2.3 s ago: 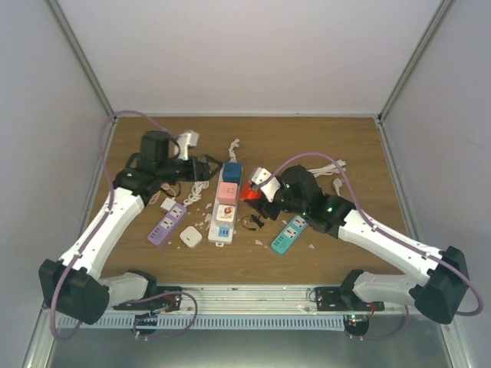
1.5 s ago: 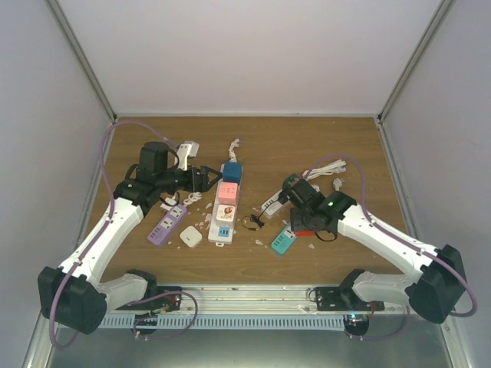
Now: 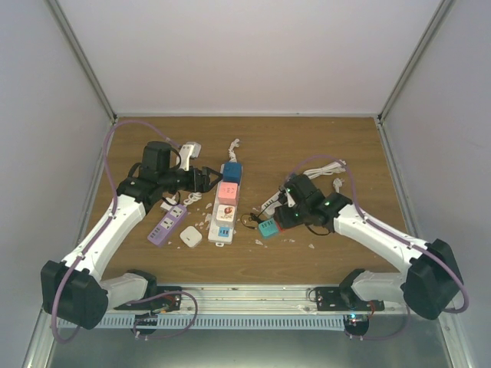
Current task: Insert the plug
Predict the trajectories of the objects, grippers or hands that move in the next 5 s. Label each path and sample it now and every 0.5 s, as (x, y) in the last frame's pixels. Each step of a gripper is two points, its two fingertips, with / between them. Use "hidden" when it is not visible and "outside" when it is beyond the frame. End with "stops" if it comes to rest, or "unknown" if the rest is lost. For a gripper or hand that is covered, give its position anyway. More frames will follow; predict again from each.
red cube adapter: (285, 219) (284, 217) (284, 216) (287, 216) (288, 216) (283, 220) (272, 224) (269, 224) (268, 223) (266, 224) (262, 222)
teal power strip: (282, 223) (281, 224) (281, 224) (283, 224) (284, 224) (280, 225) (268, 230) (265, 232) (264, 231) (262, 230) (258, 229)
robot's right gripper: (275, 217)/(292, 212) (275, 217)/(290, 212) (274, 214)/(289, 209) (277, 213)/(293, 208) (277, 214)/(293, 210) (278, 217)/(294, 213) (264, 223)/(280, 219) (260, 224)/(273, 214) (259, 227)/(270, 216) (257, 226)/(269, 215) (251, 223)/(264, 214)

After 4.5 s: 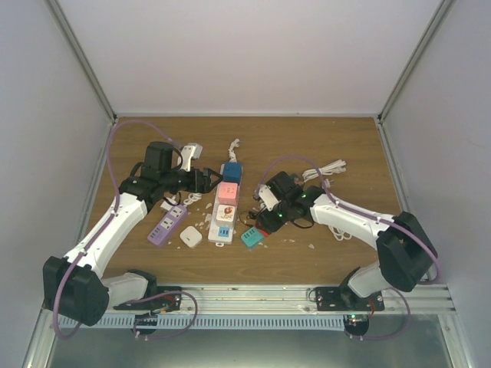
red cube adapter: (266, 224) (262, 222) (262, 223) (262, 223) hidden (261, 219) (264, 219) (265, 219) hidden hidden (276, 219)
teal power strip: (262, 230) (258, 228) (258, 228) (258, 228) (256, 225) (262, 227) (264, 226) (264, 226) (263, 223) (273, 225) (275, 224)
robot's left gripper: (205, 175)/(222, 178) (205, 175)/(222, 178) (205, 175)/(222, 178) (205, 175)/(222, 178) (204, 176)/(222, 178) (204, 176)/(222, 178) (204, 176)/(222, 179) (204, 177)/(222, 179) (203, 178)/(221, 179) (192, 182)/(214, 180) (161, 199)/(181, 188)
robot's right gripper: (257, 226)/(269, 215) (251, 223)/(264, 214) (250, 224)/(264, 216) (250, 227)/(264, 217) (247, 222)/(262, 214) (252, 225)/(273, 214) (256, 226)/(271, 217) (256, 226)/(272, 219) (256, 221)/(272, 216) (262, 221)/(287, 213) (242, 199)/(263, 189)

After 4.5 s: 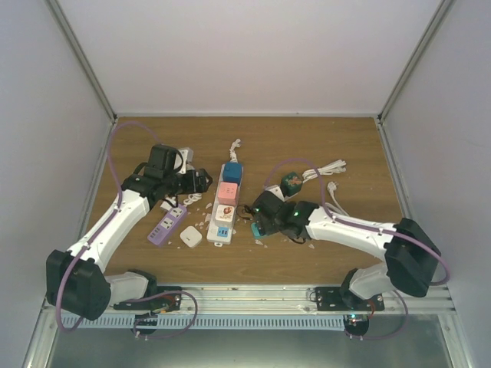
white rounded square plug: (191, 237) (191, 237) (191, 237) hidden hidden (191, 237) (193, 235) hidden hidden hidden (219, 176)
purple power strip: (167, 224) (167, 224) (167, 224) (167, 224) (166, 224) (166, 224) (167, 224) (173, 226) (178, 228) stops
robot's left gripper: (189, 183)/(212, 180) (158, 201)/(178, 190) (152, 222)/(165, 206) (152, 223)/(165, 208) (152, 224)/(164, 207) (151, 224)/(164, 208) (153, 227)/(165, 210) (159, 224)/(168, 208) (172, 226)/(182, 211) (168, 208)/(182, 193) (201, 178)/(211, 172)
robot's right gripper: (260, 220)/(286, 211) (238, 197)/(258, 187) (188, 218)/(203, 203) (184, 238)/(197, 219) (188, 246)/(200, 226) (191, 247)/(201, 231) (194, 238)/(203, 223) (204, 205)/(218, 193) (216, 197)/(230, 186) (222, 188)/(237, 178) (216, 187)/(230, 176)

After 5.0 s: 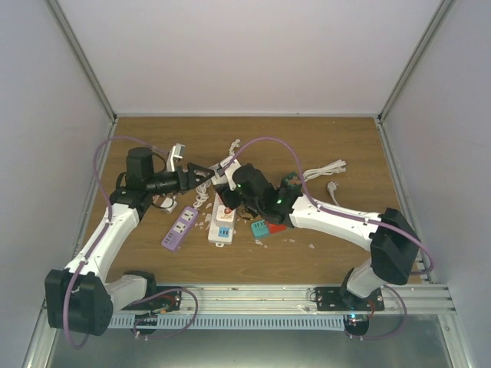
white rounded square plug: (219, 176) (217, 176) (217, 176) (226, 173) (227, 171) (228, 172) (228, 169) (227, 168) (228, 179) hidden hidden
robot's left gripper: (204, 178)/(213, 173) (210, 177)/(213, 175) (211, 176)/(213, 175) (221, 172)/(221, 173) (223, 169)/(223, 170) (222, 165)/(223, 166) (222, 163)/(222, 164) (204, 148)/(215, 148) (189, 177)/(207, 173) (189, 190)/(202, 185) (190, 193)/(204, 187)
robot's right gripper: (215, 186)/(229, 175) (211, 190)/(224, 177) (220, 188)/(240, 171) (226, 177)/(234, 171) (225, 172)/(225, 170) (225, 173)/(225, 172) (217, 176)/(217, 174) (218, 167)/(220, 167) (222, 185)/(227, 186) (224, 186)/(229, 187) (226, 188)/(231, 189)

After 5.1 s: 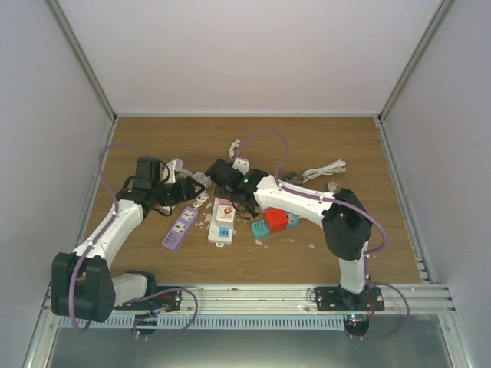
robot's left gripper: (191, 193)/(204, 187) (191, 193)/(204, 188) (191, 193)/(204, 188) (191, 193)/(204, 188) (197, 193)/(210, 188) (202, 187)/(217, 183) (220, 183)/(239, 184) (223, 186)/(233, 188) (226, 186)/(230, 187) (226, 187)/(231, 188) (223, 188)/(236, 190)
robot's right gripper: (226, 188)/(230, 189) (226, 187)/(231, 189) (227, 187)/(231, 188) (228, 189)/(232, 190) (225, 186)/(238, 188) (236, 176)/(252, 179) (275, 185)/(290, 191) (277, 187)/(292, 194) stops

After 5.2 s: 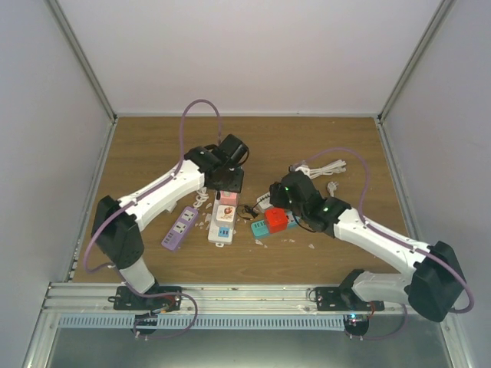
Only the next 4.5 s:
small white charger: (168, 205) (168, 205) (168, 205) (172, 206) (173, 208) (173, 195) (187, 169) (192, 166) (193, 167) (201, 167)
robot's left gripper: (222, 182)/(239, 185) (174, 163)/(190, 160) (163, 193)/(179, 189) (167, 200)/(183, 197) (167, 206)/(184, 204) (167, 193)/(179, 189) (183, 166)/(190, 157) (189, 165)/(194, 155) (188, 168)/(194, 156) (197, 162)/(207, 156)
robot's right gripper: (270, 187)/(287, 190) (253, 195)/(271, 194) (253, 190)/(274, 187) (253, 191)/(273, 188) (252, 192)/(273, 189) (249, 193)/(268, 189) (204, 182)/(222, 173) (187, 174)/(201, 167) (187, 170)/(193, 167) (203, 168)/(206, 165)

